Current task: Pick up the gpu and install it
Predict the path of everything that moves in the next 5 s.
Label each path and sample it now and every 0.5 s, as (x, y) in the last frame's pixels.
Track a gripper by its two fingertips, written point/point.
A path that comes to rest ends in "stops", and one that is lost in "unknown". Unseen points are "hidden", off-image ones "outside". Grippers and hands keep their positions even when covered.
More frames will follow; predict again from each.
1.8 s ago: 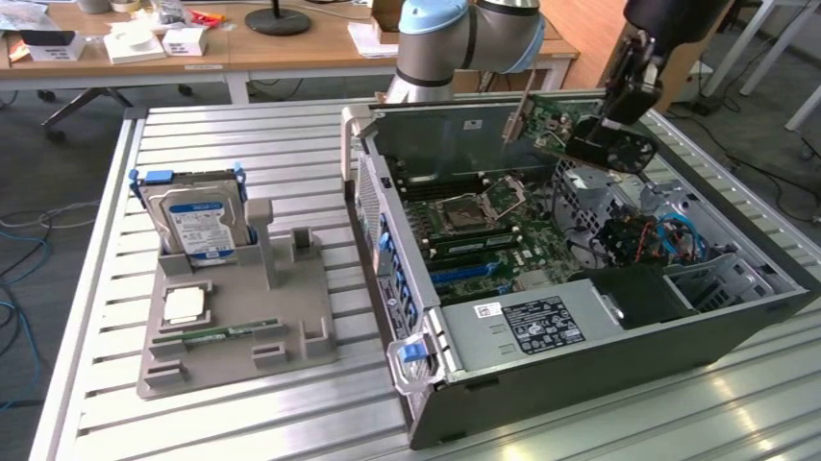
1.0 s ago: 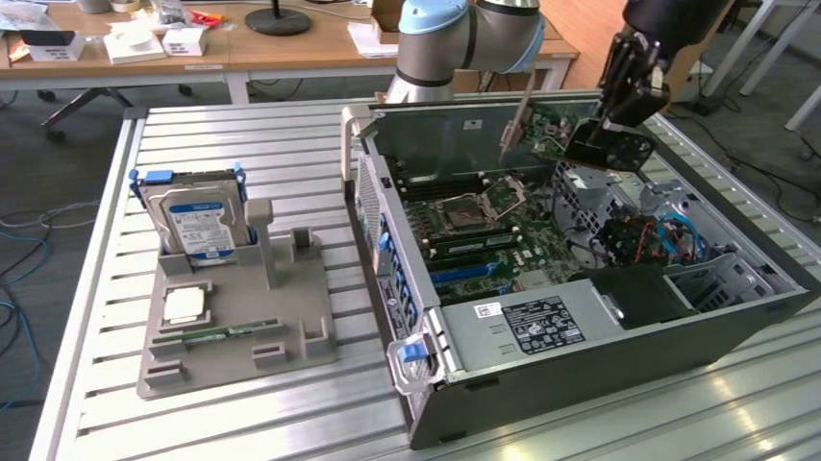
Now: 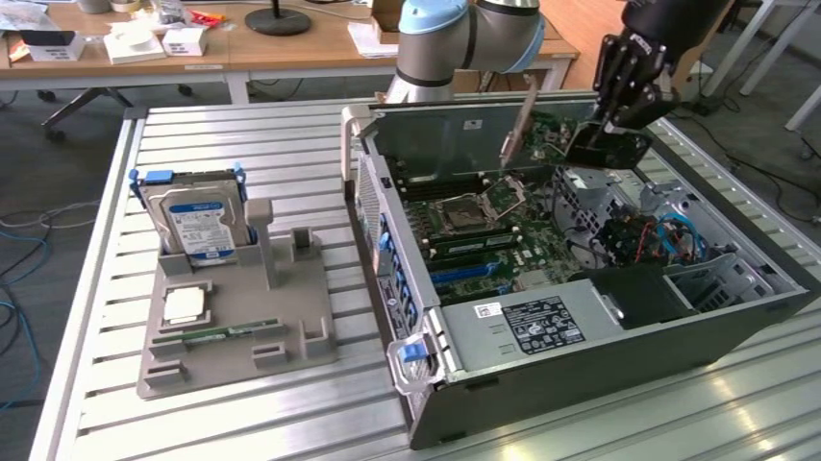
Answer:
graphics card: (580, 138) (579, 139) (579, 141) (579, 141) (579, 142) (580, 142) (581, 142) (582, 142) (574, 143) (566, 144) (561, 146)
gripper: (594, 137)/(599, 145) (593, 138)/(599, 147) (592, 139)/(599, 148) (591, 139)/(599, 148) (591, 139)/(599, 148) (592, 139)/(600, 148) (594, 140)/(602, 149) (593, 140)/(601, 149) (585, 140)/(593, 149) (579, 141)/(586, 150) (574, 142)/(581, 151)

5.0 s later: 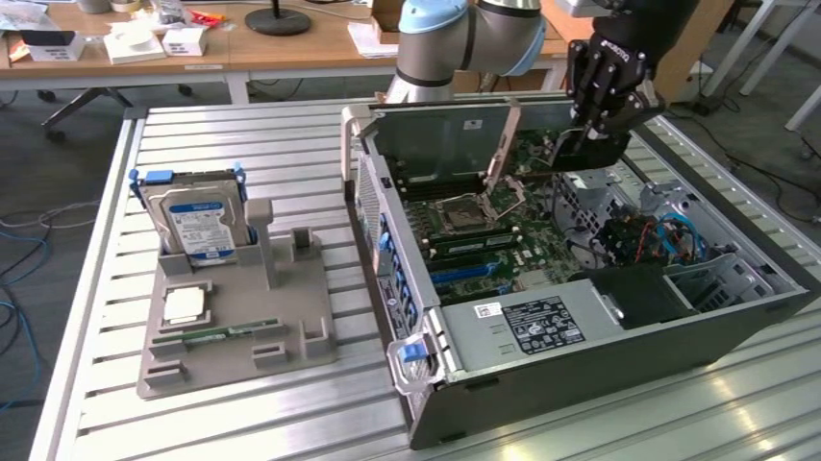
graphics card: (561, 146) (559, 147) (557, 149) (554, 154) (553, 160) (552, 163) (548, 163) (545, 164) (541, 165) (537, 166) (534, 167)
gripper: (574, 142)/(581, 151) (574, 142)/(581, 151) (572, 147)/(579, 156) (569, 153)/(576, 162) (567, 158)/(574, 167) (566, 160)/(573, 169) (564, 160)/(571, 169) (557, 161)/(564, 170) (552, 162)/(559, 171) stops

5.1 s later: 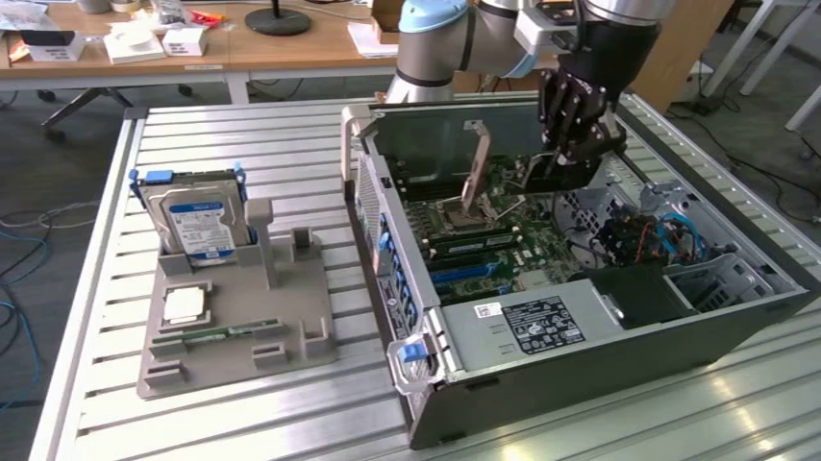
graphics card: (534, 168) (532, 172) (530, 176) (529, 180) (528, 182) (527, 186) (525, 189) (524, 192) (522, 195) stops
gripper: (546, 166)/(553, 175) (544, 170)/(551, 180) (543, 174)/(549, 183) (541, 178)/(548, 187) (540, 181)/(546, 190) (538, 185)/(544, 194) (537, 188)/(543, 197) (536, 191)/(541, 201) stops

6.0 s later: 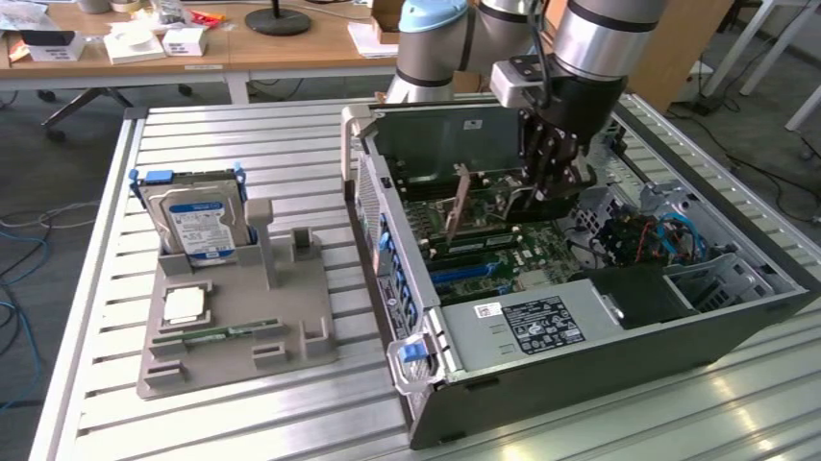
graphics card: (513, 201) (511, 202) (510, 204) (508, 205) (506, 207) (504, 210) (503, 214) (502, 218) (500, 220) stops
gripper: (526, 199)/(532, 208) (522, 199)/(528, 209) (521, 199)/(526, 209) (520, 202)/(525, 211) (519, 205)/(524, 215) (517, 209)/(523, 218) (516, 212)/(521, 222) (515, 215)/(520, 225) stops

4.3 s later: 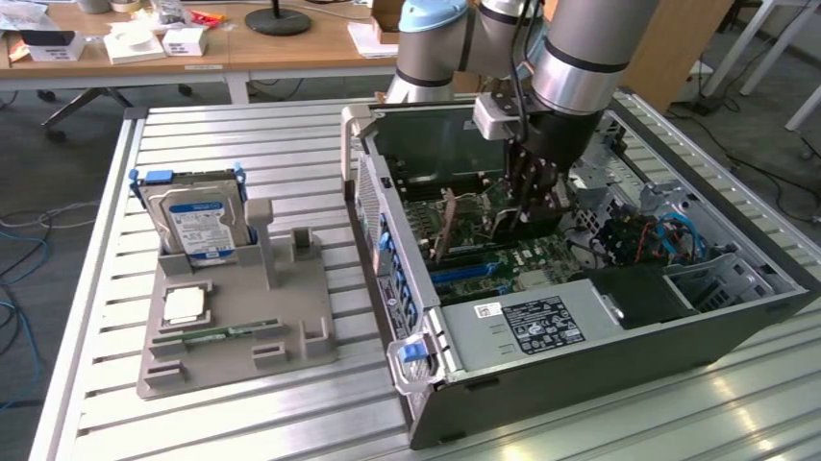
graphics card: (499, 222) (498, 223) (496, 224) (494, 225) (493, 227) (492, 229) (491, 230) (487, 233) (485, 234) stops
gripper: (513, 219)/(518, 229) (512, 219)/(518, 229) (509, 220)/(514, 230) (507, 221)/(512, 231) (507, 225)/(512, 234) (505, 228)/(510, 237) (505, 228)/(509, 238) (501, 229)/(506, 239) (499, 229)/(504, 239) (498, 232)/(503, 242) (497, 235)/(501, 245)

